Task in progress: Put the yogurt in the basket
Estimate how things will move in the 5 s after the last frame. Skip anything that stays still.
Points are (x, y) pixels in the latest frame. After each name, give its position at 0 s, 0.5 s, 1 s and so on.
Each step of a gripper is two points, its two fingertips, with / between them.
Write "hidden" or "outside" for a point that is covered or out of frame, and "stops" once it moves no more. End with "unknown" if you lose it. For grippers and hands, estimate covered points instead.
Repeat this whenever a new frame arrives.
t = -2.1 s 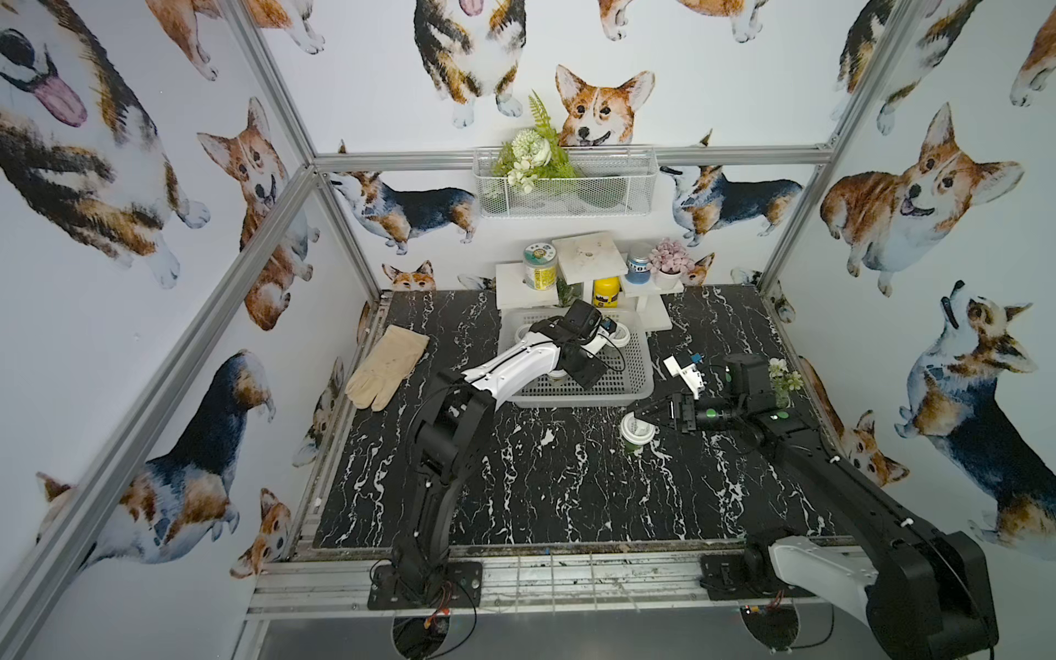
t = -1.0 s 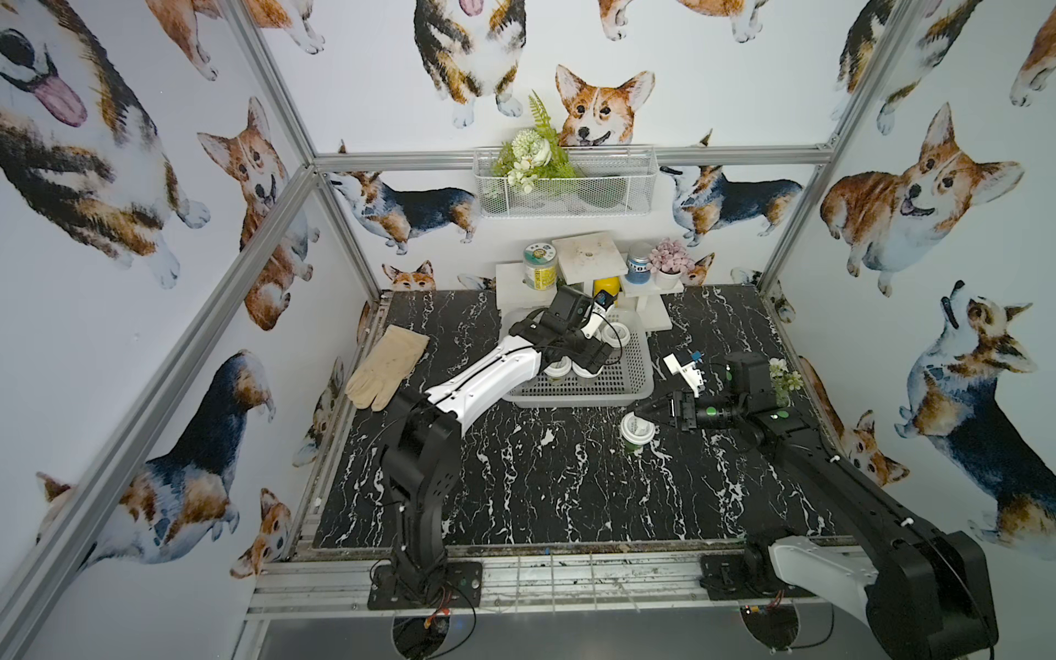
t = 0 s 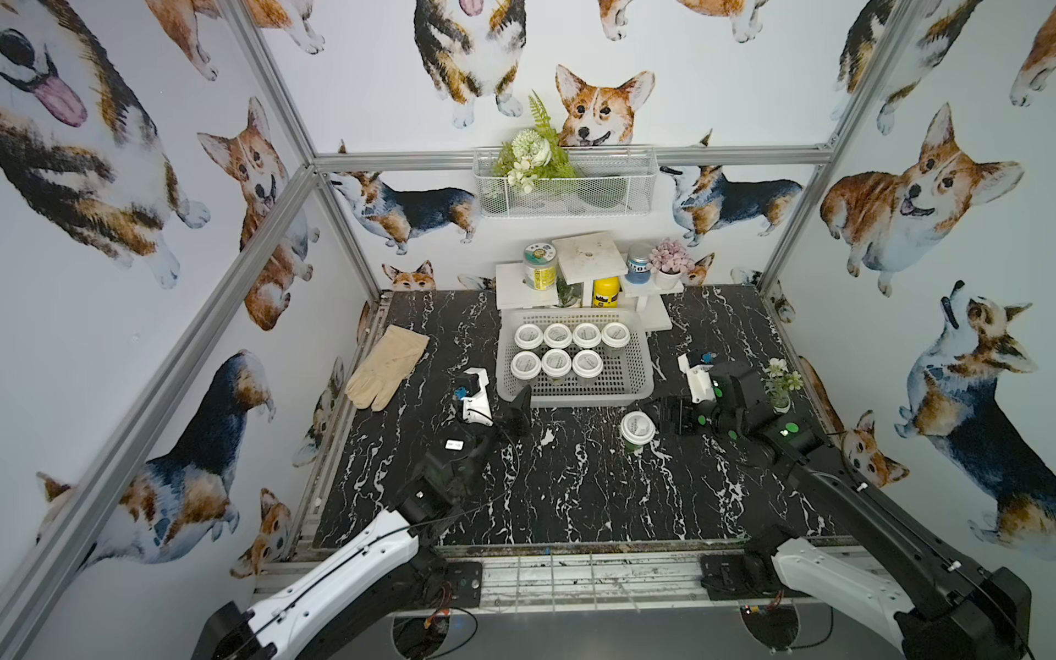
robot's right gripper: (644, 406)/(676, 405) (627, 412)/(662, 406) (624, 421)/(660, 413) (624, 428)/(660, 420) (624, 431)/(658, 421) (624, 433)/(656, 422) (624, 433)/(654, 423) (623, 434)/(652, 424) (624, 430)/(648, 422) (622, 429)/(646, 421) (613, 423)/(638, 414)

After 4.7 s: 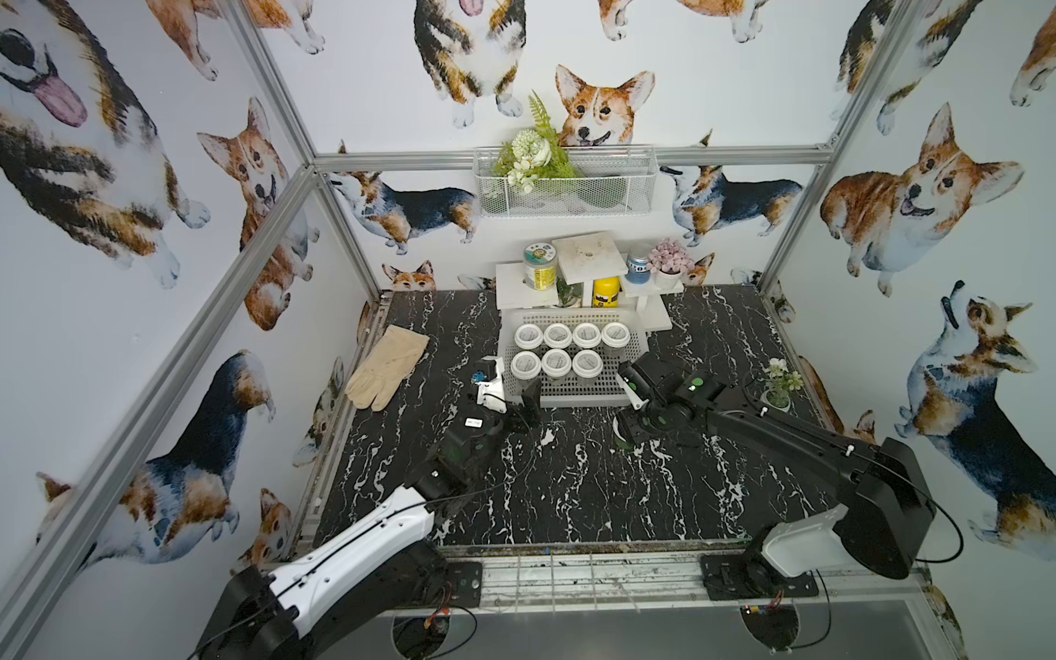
yogurt bottle with white lid: (627, 431) (612, 417) (601, 399) (614, 377) (616, 366) stops
robot's right gripper: (620, 431)/(643, 422) (606, 417)/(631, 408) (596, 399)/(620, 390) (609, 372)/(633, 365) (608, 362)/(631, 355) (613, 364)/(635, 357) (612, 367)/(634, 359) (612, 369)/(634, 362) (612, 367)/(633, 360) (610, 365)/(631, 358) (607, 362)/(640, 353)

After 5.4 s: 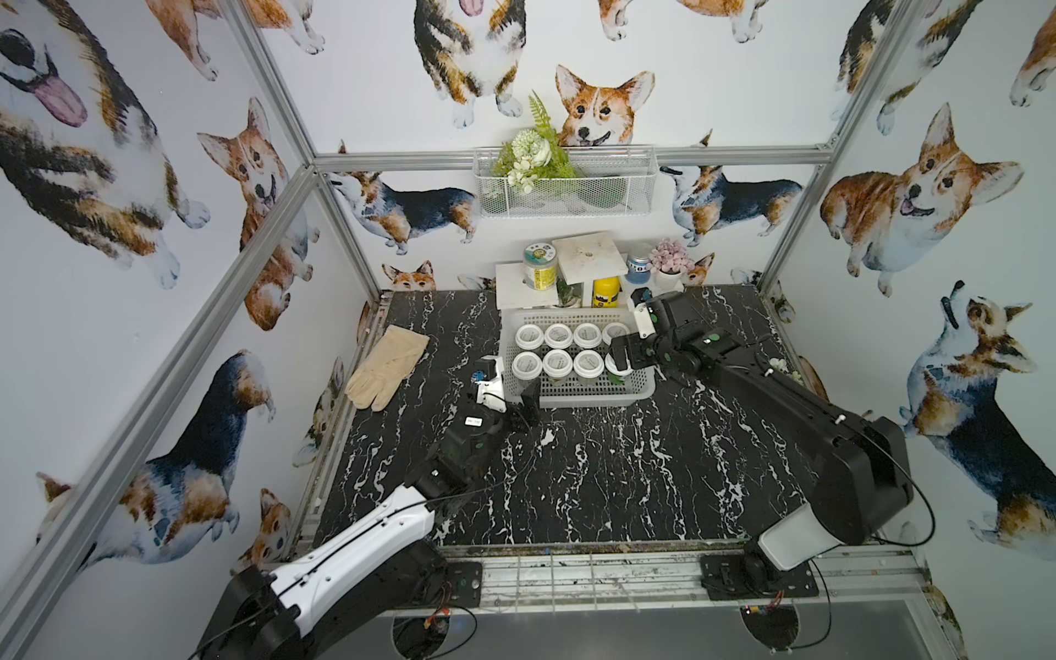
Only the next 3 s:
robot's left gripper: (503, 377)/(538, 380) (492, 376)/(534, 379) (434, 386)/(480, 380) (399, 388)/(446, 377) (406, 392)/(449, 383) (416, 383)/(457, 376) (419, 383)/(460, 377)
robot's right gripper: (611, 349)/(648, 340) (635, 358)/(673, 351) (660, 359)/(702, 355) (695, 369)/(739, 369) (708, 370)/(749, 374) (714, 381)/(754, 387) (704, 383)/(744, 387)

